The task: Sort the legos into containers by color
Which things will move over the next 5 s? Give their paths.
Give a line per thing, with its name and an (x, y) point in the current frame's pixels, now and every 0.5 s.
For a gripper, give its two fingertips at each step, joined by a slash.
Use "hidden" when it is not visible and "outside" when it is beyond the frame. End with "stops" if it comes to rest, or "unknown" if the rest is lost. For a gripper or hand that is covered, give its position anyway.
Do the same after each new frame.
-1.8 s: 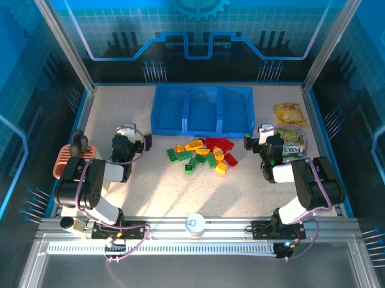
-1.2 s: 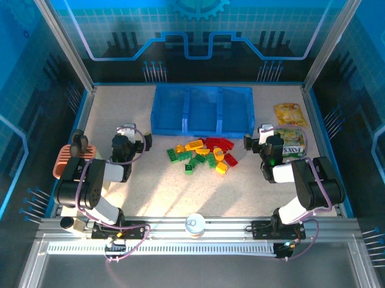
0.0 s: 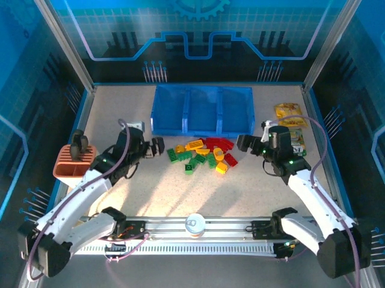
small green lego brick: (189, 169) (189, 169) (189, 169) (189, 169) (189, 169) (189, 169) hidden hidden hidden hidden (171, 121)
robot's left gripper: (138, 143)/(159, 141) (148, 166)/(166, 165) (164, 171)/(182, 171) (179, 167)/(194, 168) (181, 170)/(193, 171) (185, 167)/(191, 168) (181, 154)/(187, 155) (165, 130)/(170, 129) (166, 115)/(171, 113) stops
robot's right gripper: (242, 138)/(261, 141) (225, 159)/(247, 158) (223, 169)/(244, 167) (224, 173)/(245, 171) (226, 174)/(246, 173) (226, 175)/(247, 174) (226, 175)/(246, 175) (226, 178)/(245, 178) (225, 179)/(244, 179) stops

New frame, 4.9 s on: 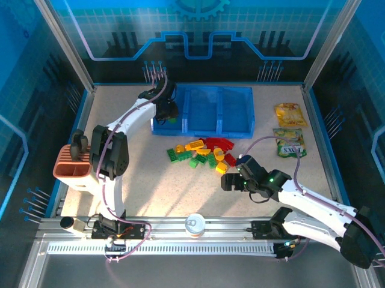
small green lego brick: (172, 119) (168, 125) (168, 125) hidden (165, 129) stops
robot's left gripper: (166, 116)/(174, 114) (164, 117)/(174, 114) (163, 127)/(172, 125) (161, 130)/(170, 128) (156, 116)/(171, 112) (150, 152)/(166, 150) (143, 164)/(159, 161) (141, 164)/(157, 162) (140, 165)/(156, 163) stops
robot's right gripper: (225, 182)/(244, 181) (224, 181)/(243, 181) (224, 182)/(243, 182) (222, 183)/(241, 182) (215, 175)/(235, 173) (190, 156)/(210, 151) (186, 153)/(206, 147) (188, 150)/(204, 145) (188, 149)/(204, 145) (189, 150)/(203, 146) (192, 143)/(205, 140)

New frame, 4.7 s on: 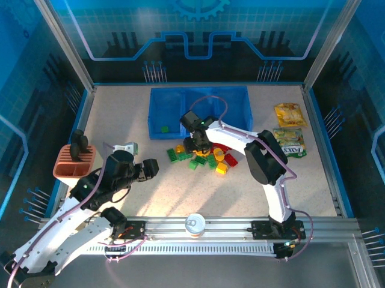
long yellow lego brick: (196, 147) (199, 132) (200, 123) stops
long red lego brick: (231, 160) (231, 160) (231, 160) (231, 160) (231, 160) (231, 160) (232, 159) (233, 159) (235, 155) (236, 131) hidden
robot's right gripper: (190, 150)/(203, 147) (194, 131)/(207, 128) (196, 125)/(214, 122) (213, 130)/(231, 128) (231, 157)/(249, 155) (228, 162)/(244, 159) (226, 161)/(240, 159) (229, 166)/(240, 165) (233, 161)/(240, 160) (236, 142)/(244, 141) (235, 122)/(242, 122)

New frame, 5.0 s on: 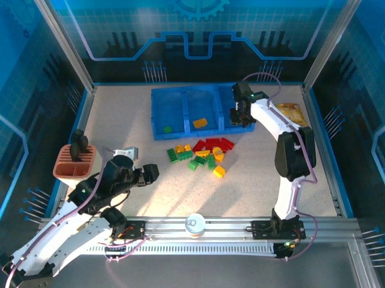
robot's left gripper: (140, 171)/(156, 169) (141, 172)/(157, 170) (142, 172)/(158, 171) (143, 172)/(159, 170) (150, 173)/(166, 173) (168, 169)/(185, 171) (184, 166)/(199, 169) (186, 167)/(198, 170) (188, 163)/(194, 165) (170, 132)/(176, 132) (167, 126)/(174, 126)
robot's right gripper: (235, 122)/(242, 122) (232, 120)/(243, 119) (232, 126)/(240, 125) (232, 132)/(240, 132) (229, 126)/(241, 125) (231, 140)/(248, 138) (235, 162)/(252, 161) (237, 167)/(253, 168) (236, 170)/(251, 170) (233, 173)/(247, 174) (232, 175)/(246, 175)

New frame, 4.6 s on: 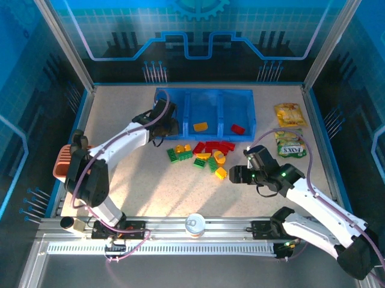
long green lego brick: (172, 155) (172, 155) (172, 155) (172, 155) (172, 155) (172, 155) (171, 149) hidden (169, 128) stops
robot's left gripper: (167, 128)/(174, 128) (167, 126)/(174, 126) (161, 130)/(175, 129) (159, 155)/(173, 152) (163, 159)/(176, 156) (167, 157)/(176, 155) (167, 154)/(174, 152) (164, 123)/(171, 121) (164, 124)/(178, 121) (155, 124)/(170, 120) (154, 160)/(169, 158)
robot's right gripper: (232, 174)/(247, 174) (232, 175)/(246, 175) (232, 175)/(246, 175) (228, 176)/(243, 176) (228, 177)/(242, 176) (228, 177)/(243, 177) (229, 179)/(244, 179) (230, 180)/(244, 179) (234, 181)/(249, 181) (230, 182)/(245, 182) (206, 172)/(223, 167)

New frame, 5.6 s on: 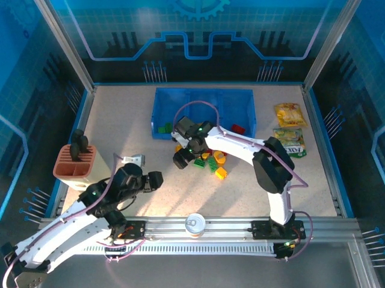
robot's right gripper: (180, 164)/(194, 154) (180, 164)/(197, 153) (180, 161)/(196, 152) (181, 160)/(194, 153) (179, 162)/(190, 155) (173, 166)/(184, 158) (171, 163)/(181, 155) (169, 166)/(179, 157) (166, 164)/(175, 153) (169, 163)/(173, 158) (169, 108)/(175, 106)

